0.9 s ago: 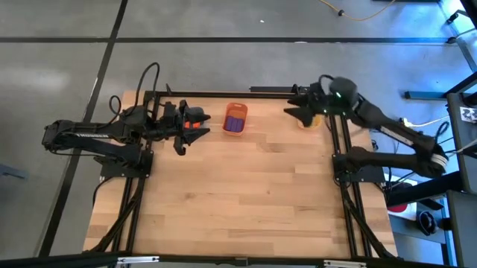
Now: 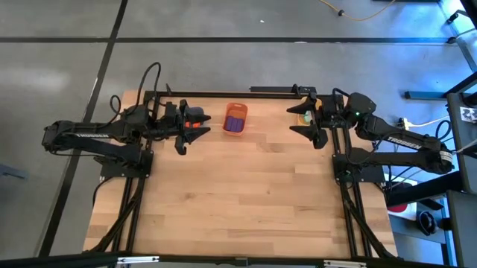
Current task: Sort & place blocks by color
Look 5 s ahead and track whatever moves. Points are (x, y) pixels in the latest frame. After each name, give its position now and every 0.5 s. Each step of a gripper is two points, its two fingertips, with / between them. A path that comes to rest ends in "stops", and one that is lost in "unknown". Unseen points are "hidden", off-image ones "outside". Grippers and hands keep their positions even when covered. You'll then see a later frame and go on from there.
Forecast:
robot's left gripper: (210, 118)/(210, 128) (210, 126)/(210, 127) (200, 138)/(200, 138) (183, 140)/(183, 140) (183, 145)/(183, 145) (186, 148)/(186, 148) stops
robot's right gripper: (290, 127)/(287, 111) (290, 128)/(287, 112) (290, 128)/(287, 112) (290, 128)/(287, 112) (290, 127)/(286, 113) (290, 125)/(286, 113) (311, 146)/(310, 146) (318, 163)/(318, 163) (307, 166)/(307, 166) (297, 155)/(297, 155) (296, 150)/(296, 149)

